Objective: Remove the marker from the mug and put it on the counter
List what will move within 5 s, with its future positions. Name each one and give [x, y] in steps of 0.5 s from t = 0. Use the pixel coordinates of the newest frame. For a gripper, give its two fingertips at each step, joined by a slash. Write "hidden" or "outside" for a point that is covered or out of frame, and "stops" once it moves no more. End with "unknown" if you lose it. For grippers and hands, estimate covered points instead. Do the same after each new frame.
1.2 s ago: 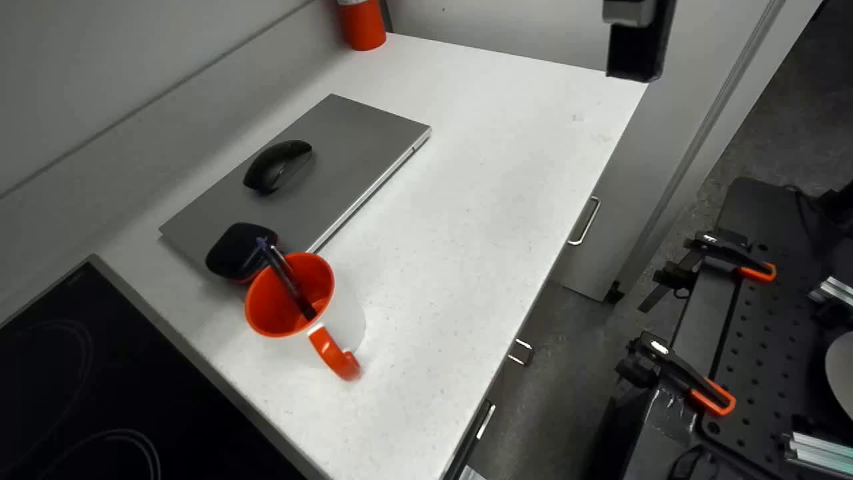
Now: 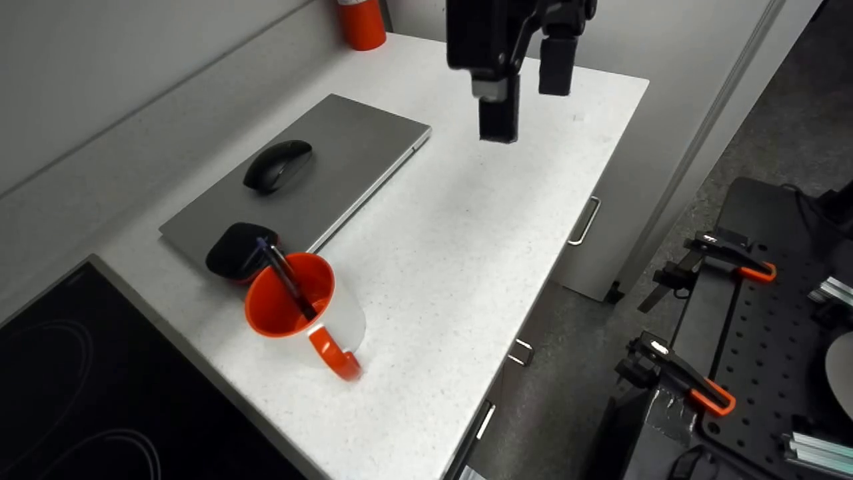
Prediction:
black pen: [293, 288] [293, 288] [293, 288] [293, 288] [293, 288] [293, 288] [293, 288] [293, 288] [293, 289] [291, 285] [277, 247]
gripper: [555, 91]/[503, 133] [554, 94]/[503, 137] [459, 167]/[402, 215] [403, 204]/[340, 260] [395, 200]/[331, 255] [343, 192]/[271, 244] [324, 211]/[256, 262] [310, 222]/[243, 272] [283, 243]/[244, 272] [266, 251]/[258, 257] [246, 215]/[236, 220]

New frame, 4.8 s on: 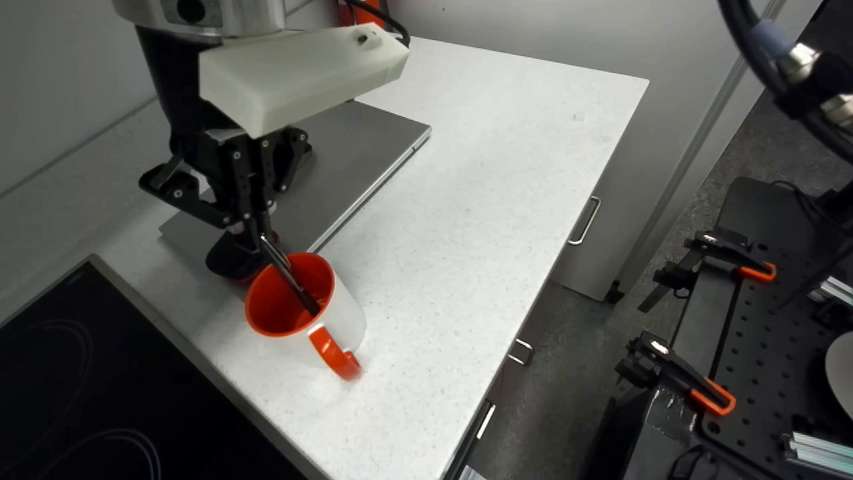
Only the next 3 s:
black pen: [288, 275] [262, 206] [350, 213] [446, 225] [461, 231] [455, 235] [449, 239]
gripper: [261, 237]/[252, 243] [233, 151]/[220, 155] [357, 119]/[349, 123] [434, 177]/[427, 182] [422, 190]/[412, 197] [417, 161]/[375, 186] [414, 156]/[359, 188]

